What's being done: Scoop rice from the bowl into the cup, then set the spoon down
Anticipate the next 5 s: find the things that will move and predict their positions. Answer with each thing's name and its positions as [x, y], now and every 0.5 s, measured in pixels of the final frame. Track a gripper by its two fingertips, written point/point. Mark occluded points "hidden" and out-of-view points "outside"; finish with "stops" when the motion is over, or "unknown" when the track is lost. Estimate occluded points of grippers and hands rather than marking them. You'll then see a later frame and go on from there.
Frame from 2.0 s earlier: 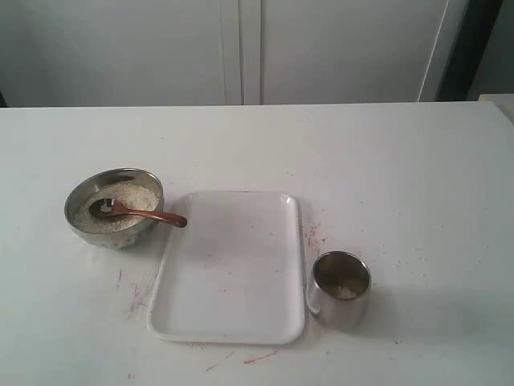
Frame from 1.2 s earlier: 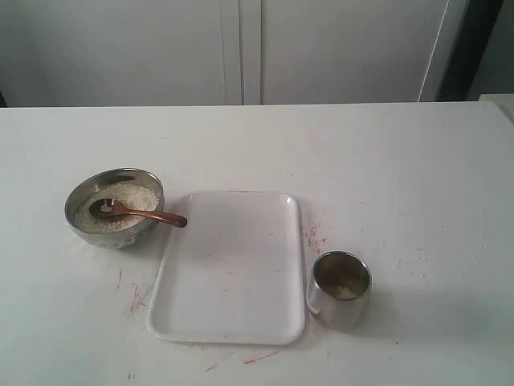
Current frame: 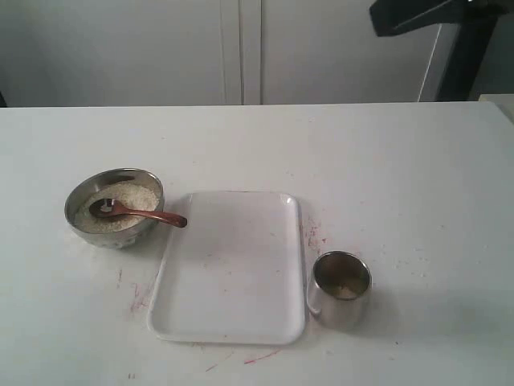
brown wooden spoon: [137, 213] [137, 213] [137, 213] [137, 213] [137, 213] [137, 213] [137, 213] [136, 214] [134, 216] [131, 218] [131, 198]
robot's right gripper: [363, 27]/[363, 27] [222, 144]/[222, 144] [167, 198]/[167, 198] [155, 192]/[155, 192] [139, 206]/[166, 176] [147, 241]/[168, 204] [141, 234]/[161, 200] [151, 245]/[171, 212] [148, 244]/[168, 214] [154, 235]/[162, 222] [151, 224]/[159, 213]

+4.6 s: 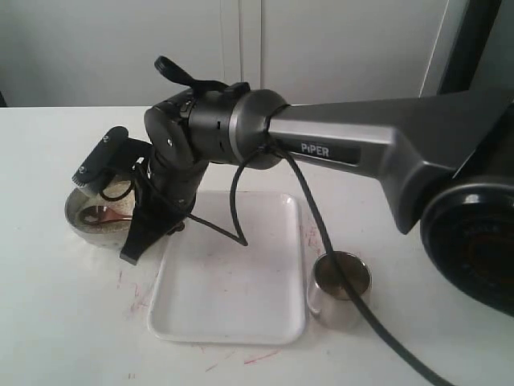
brown wooden spoon: [131, 219] [132, 193] [142, 175] hidden hidden hidden hidden [125, 211] [122, 190] [112, 178] [102, 166]
robot's right gripper: [154, 234]/[162, 223] [151, 215]/[159, 203] [186, 179]/[190, 165] [182, 176]/[182, 161] [183, 183]/[183, 169] [182, 196]/[181, 183] [177, 209]/[177, 196] [156, 227]/[161, 214] [141, 208]/[150, 196] [135, 213]/[143, 201] [126, 194]/[136, 183]

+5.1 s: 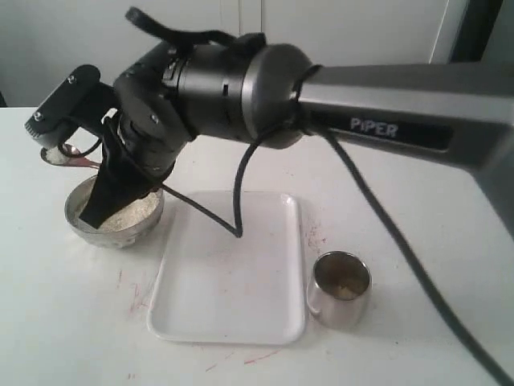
brown wooden spoon: [100, 164] [148, 113] [232, 116] [339, 156] [408, 261] [410, 274] [408, 274] [404, 272] [406, 264] [406, 254] [409, 249]
robot's right gripper: [127, 186]/[136, 174] [179, 126]/[189, 112] [294, 134]/[305, 117] [407, 194]/[418, 175] [479, 308]/[489, 288] [466, 328]/[476, 310] [463, 313]/[473, 296] [463, 310]/[472, 292] [471, 287]/[477, 268] [470, 272]/[472, 252] [475, 258]/[474, 238]

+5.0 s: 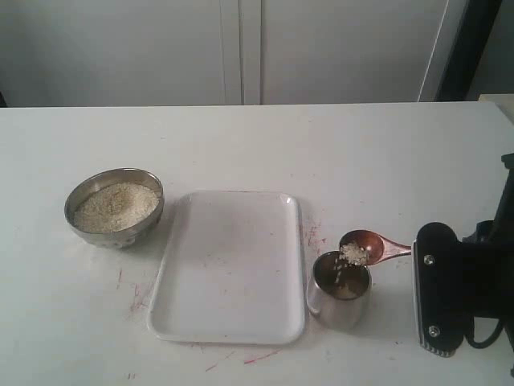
brown wooden spoon: [409, 249] [412, 240] [416, 241] [413, 234] [408, 220] hidden hidden hidden hidden hidden hidden
robot's right gripper: [475, 258]/[474, 238] [480, 240]/[478, 220] [482, 237]/[477, 218] [478, 222]/[472, 203] [472, 220]/[468, 201] [450, 253]/[466, 240] [375, 187]/[396, 185] [213, 240]/[230, 239] [226, 267]/[241, 267] [233, 274]/[248, 273] [230, 262]/[245, 262]

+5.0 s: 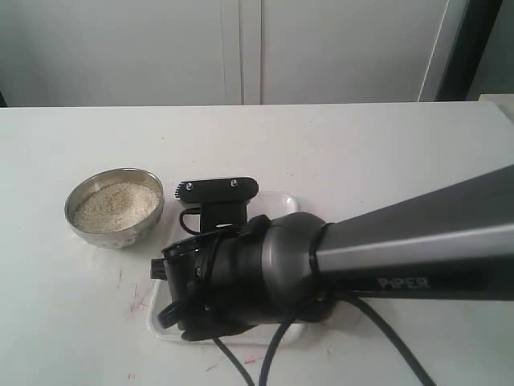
robot's right gripper: [230, 262]/[245, 262] [228, 276]/[242, 275] [228, 278]/[242, 277] [228, 282]/[242, 282] [223, 284]/[242, 282] [213, 229]/[240, 223] [272, 209]/[305, 192] [377, 228]/[410, 206] [407, 177]/[442, 155] [457, 161]/[490, 146] outside

